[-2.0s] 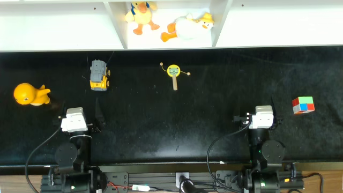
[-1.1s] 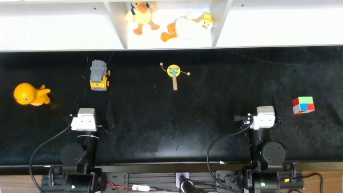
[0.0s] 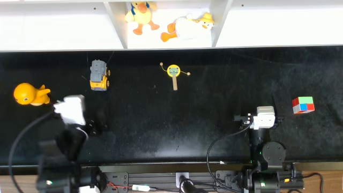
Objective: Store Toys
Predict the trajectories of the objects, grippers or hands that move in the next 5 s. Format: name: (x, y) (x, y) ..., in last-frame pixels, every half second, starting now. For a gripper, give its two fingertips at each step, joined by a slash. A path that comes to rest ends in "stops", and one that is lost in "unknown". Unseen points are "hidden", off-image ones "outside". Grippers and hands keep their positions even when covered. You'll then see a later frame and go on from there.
orange dinosaur toy: (31, 95) (31, 95) (31, 95) (31, 95) (31, 94) (31, 93) (31, 85) (30, 73) (37, 58) (37, 47) (37, 41)
robot's left gripper: (77, 104)/(105, 102) (46, 108)/(75, 101) (20, 108)/(48, 96) outside/(30, 93) (6, 103)/(36, 95) (18, 95)/(30, 92) (33, 87)/(37, 86) (18, 79)/(23, 77) (24, 62)/(28, 60) (30, 43)/(34, 42) (27, 38)/(31, 37)

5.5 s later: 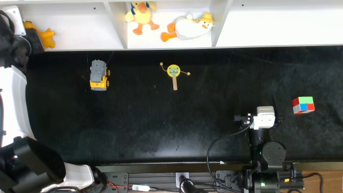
robot's left gripper: (27, 36)/(31, 35) (29, 35)/(32, 34) (29, 31)/(33, 30) (29, 28)/(34, 27) (23, 30)/(41, 26) (23, 38)/(51, 31) (23, 44)/(51, 37) (54, 78)/(83, 73) (81, 81)/(107, 77) (90, 82)/(109, 80) (93, 81)/(106, 79)

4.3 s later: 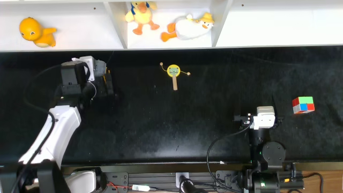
yellow and gray toy truck: (99, 76) (98, 79) (96, 79) (90, 64) (90, 48) (90, 32) (91, 28) stops
robot's left gripper: (86, 81)/(110, 78) (93, 81)/(106, 79) (87, 91)/(101, 89) (78, 65)/(93, 63) (82, 40)/(97, 38) (78, 50)/(104, 48) (70, 79)/(100, 78) (83, 98)/(112, 100) stops
robot's right gripper: (241, 97)/(272, 95) (241, 97)/(272, 95) (241, 97)/(272, 95) (241, 97)/(272, 95) (241, 97)/(272, 95) (241, 97)/(272, 95) (241, 97)/(272, 95) (241, 97)/(272, 95) (241, 97)/(272, 95) (239, 98)/(270, 96) (216, 114)/(243, 114)

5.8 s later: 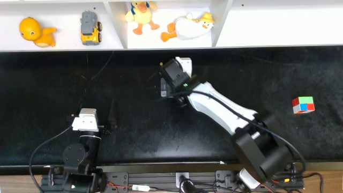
yellow rattle drum: (174, 74) hidden hidden hidden (257, 55) (252, 42) (245, 29) (242, 27) stops
robot's right gripper: (169, 86)/(194, 85) (170, 85)/(186, 83) (177, 87)/(179, 87) (223, 114)/(225, 114) (256, 83)/(259, 83) (251, 53)/(254, 52) (244, 42)/(247, 42) (236, 36)/(249, 34) (232, 59)/(261, 53) (237, 89)/(267, 83) (234, 104)/(261, 99)

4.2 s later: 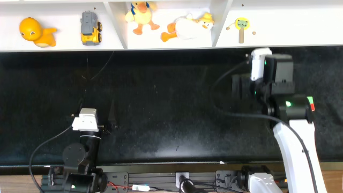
multicolored puzzle cube: (303, 105) hidden hidden hidden (303, 105) (303, 105) hidden hidden (304, 100) (308, 78) (308, 50)
robot's right gripper: (235, 81)/(264, 76) (236, 91)/(265, 86) (246, 107)/(274, 103) (285, 116)/(315, 116) (300, 116)/(330, 119) (300, 106)/(327, 108) (293, 103)/(318, 104) (294, 107)/(315, 108) (295, 105)/(309, 105) (305, 77)/(320, 77) (301, 48)/(316, 49)

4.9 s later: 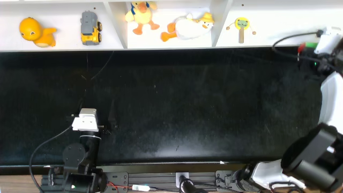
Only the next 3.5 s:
multicolored puzzle cube: (309, 52) (306, 44) (304, 36) (302, 29) stops
robot's right gripper: (302, 53)/(317, 54) (298, 33)/(313, 35) (287, 34)/(313, 36) (274, 70)/(302, 73) (231, 86)/(257, 84) (231, 101)/(258, 100) (241, 96)/(272, 95) (242, 96)/(273, 96)

